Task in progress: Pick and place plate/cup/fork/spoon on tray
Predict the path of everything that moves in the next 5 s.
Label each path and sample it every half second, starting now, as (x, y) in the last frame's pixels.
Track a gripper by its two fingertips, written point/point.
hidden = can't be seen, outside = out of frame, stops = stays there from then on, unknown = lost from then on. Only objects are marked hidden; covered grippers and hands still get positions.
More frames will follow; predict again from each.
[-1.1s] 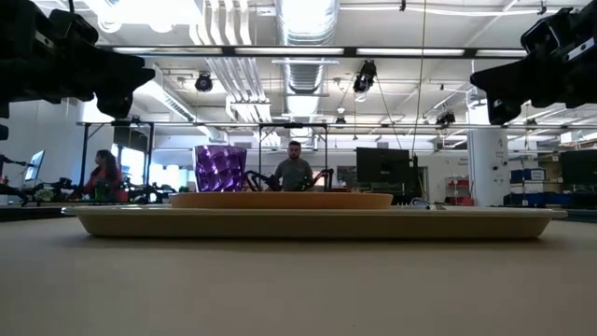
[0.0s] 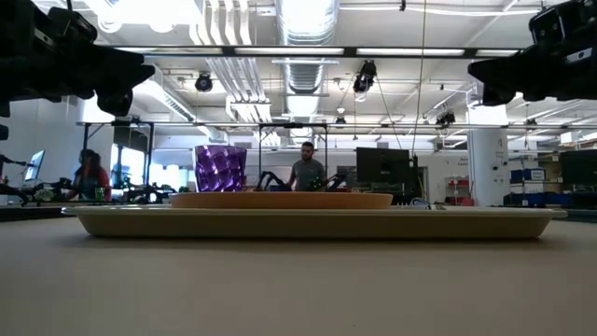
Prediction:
robot's left gripper: (151, 69)/(142, 60) (148, 57)/(137, 46) (165, 94)/(159, 86) (166, 97)/(160, 89) (162, 87)/(156, 79) stops

